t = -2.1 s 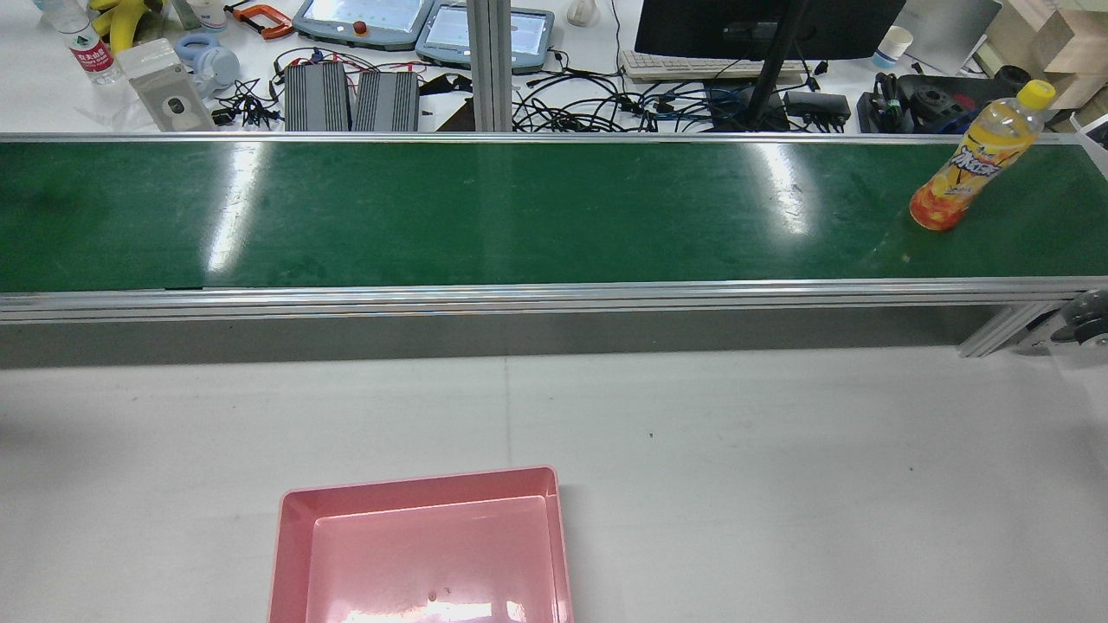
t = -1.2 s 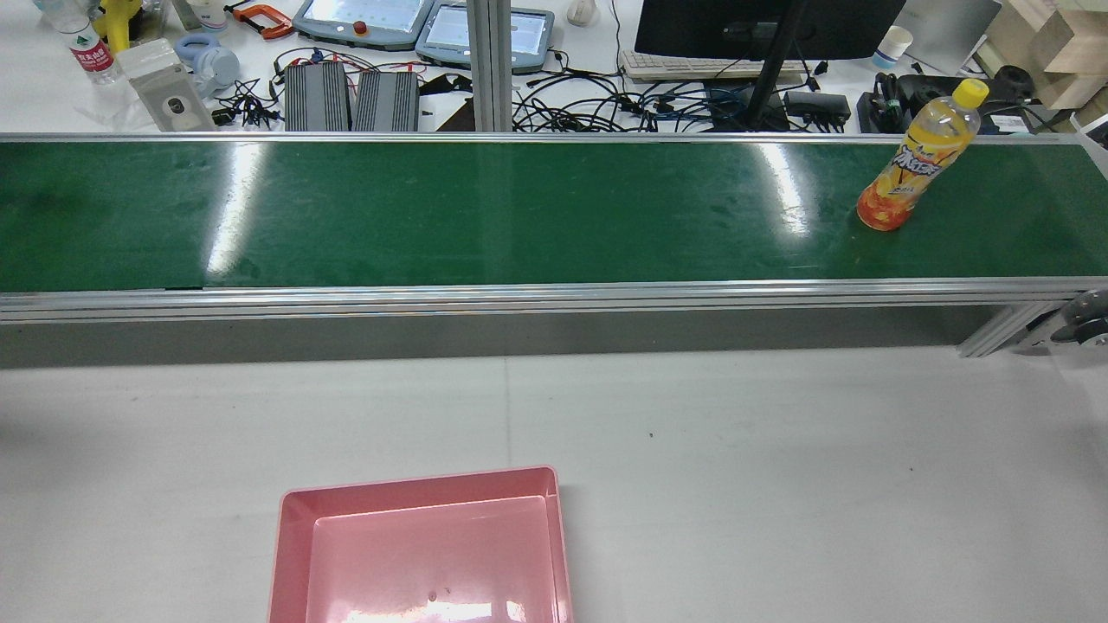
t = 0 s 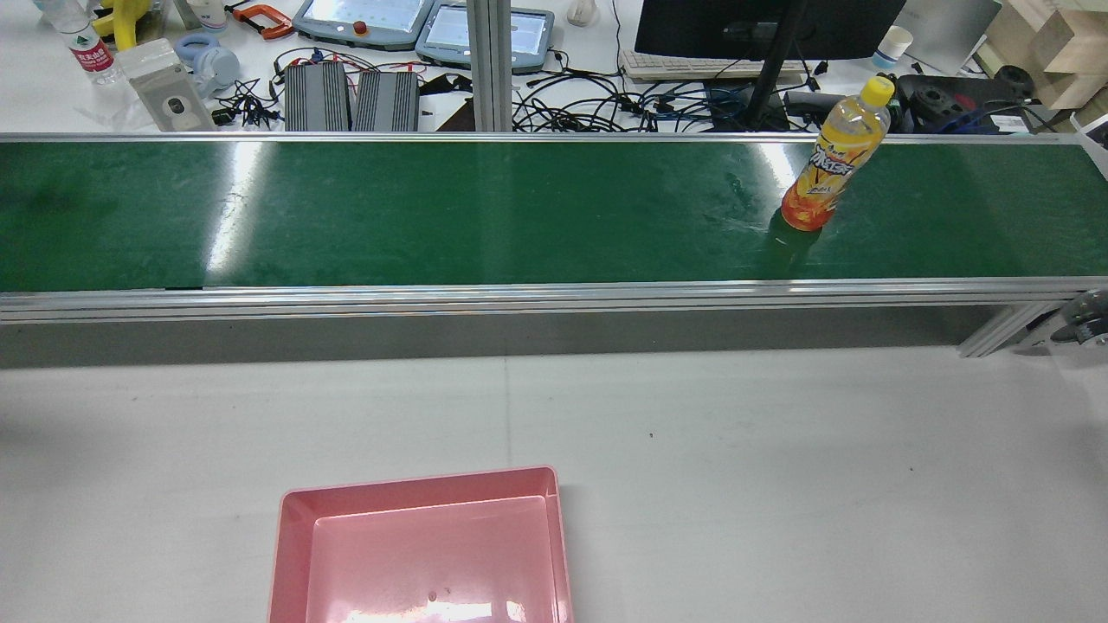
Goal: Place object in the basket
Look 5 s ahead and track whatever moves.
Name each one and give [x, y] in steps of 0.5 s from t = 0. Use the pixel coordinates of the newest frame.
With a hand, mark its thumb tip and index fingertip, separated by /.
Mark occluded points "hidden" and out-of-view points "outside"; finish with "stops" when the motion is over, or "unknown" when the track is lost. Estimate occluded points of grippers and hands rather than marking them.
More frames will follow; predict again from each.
orange drink bottle with yellow cap: [834, 157] [797, 157] [762, 157] [727, 157] [692, 156] [656, 156] [619, 156] [580, 156] [542, 156] [504, 154] [464, 154]
bunch of yellow bananas: [123, 12] hidden hidden hidden hidden [4, 39] [15, 49] [24, 78] stops
robot's left hand: outside outside outside outside outside outside outside outside outside outside [102, 73]

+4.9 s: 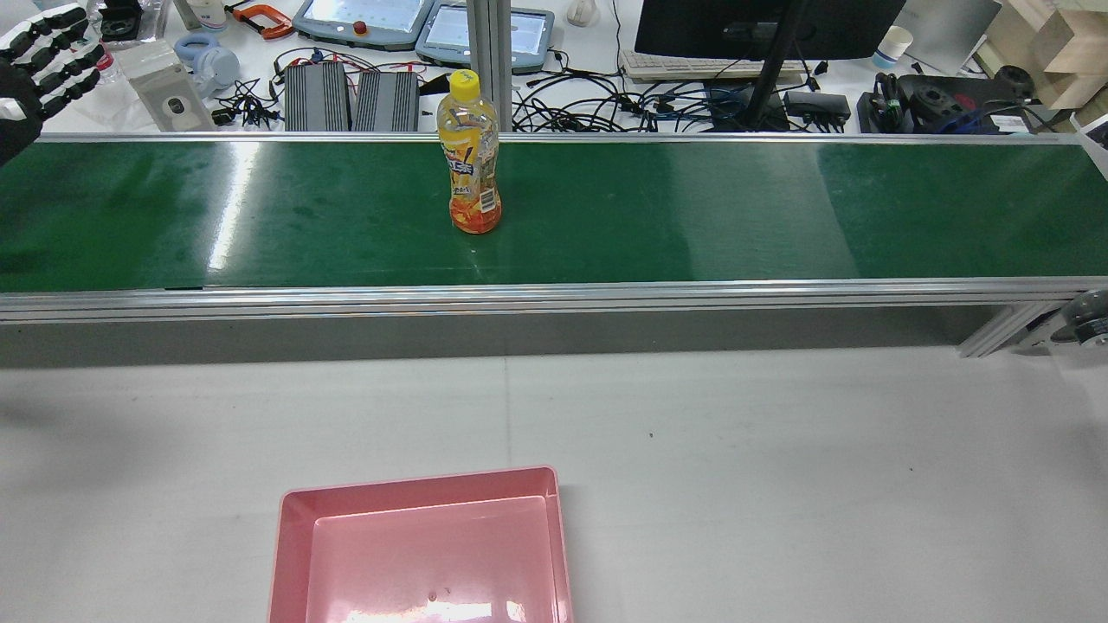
orange drink bottle with yellow cap: [471, 154] [432, 154] [392, 154] [353, 154] [313, 154] [275, 153] [233, 152] [196, 152] [167, 151] [139, 151] [154, 170]
black and white robot hand: [22, 113]/[83, 12] [84, 80]/[129, 0] [114, 99]/[159, 4] [144, 118]/[189, 9] [150, 125]/[195, 15] [151, 132]/[196, 19] [145, 146]/[193, 27] [142, 154]/[190, 46] [147, 149]/[183, 72] [151, 143]/[175, 98] [186, 162]/[204, 129]

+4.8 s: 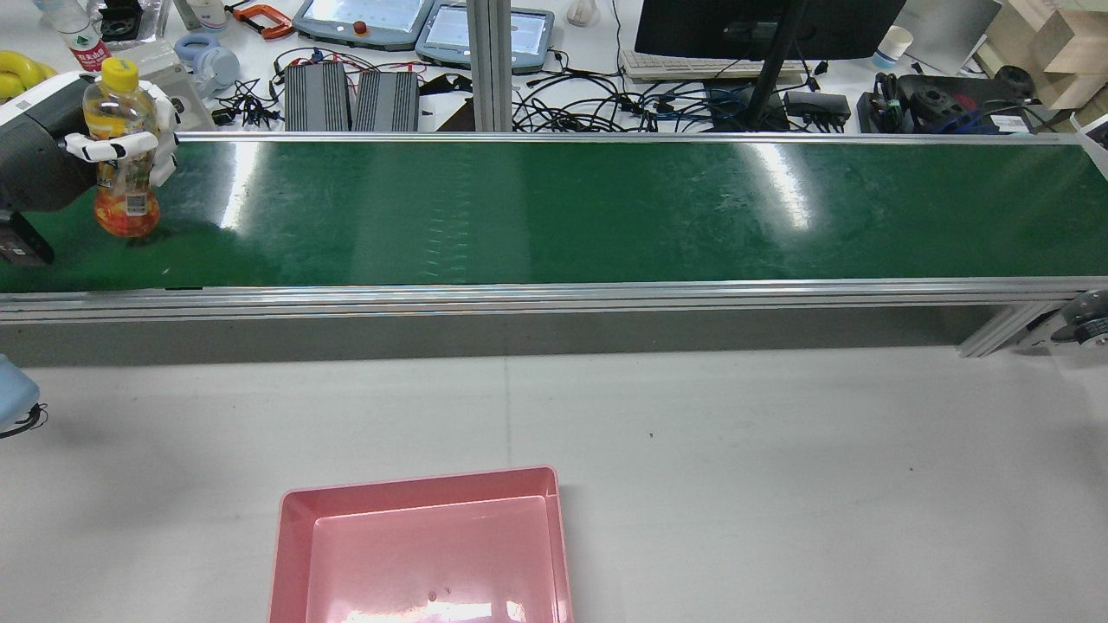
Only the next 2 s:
orange drink bottle with yellow cap: [123, 151] [197, 196] [285, 278] [388, 437] [428, 517]
black and white robot hand: [154, 140]/[171, 113] [229, 191]/[249, 153] [318, 283]/[342, 231] [424, 459]/[455, 391] [464, 550]/[499, 478]

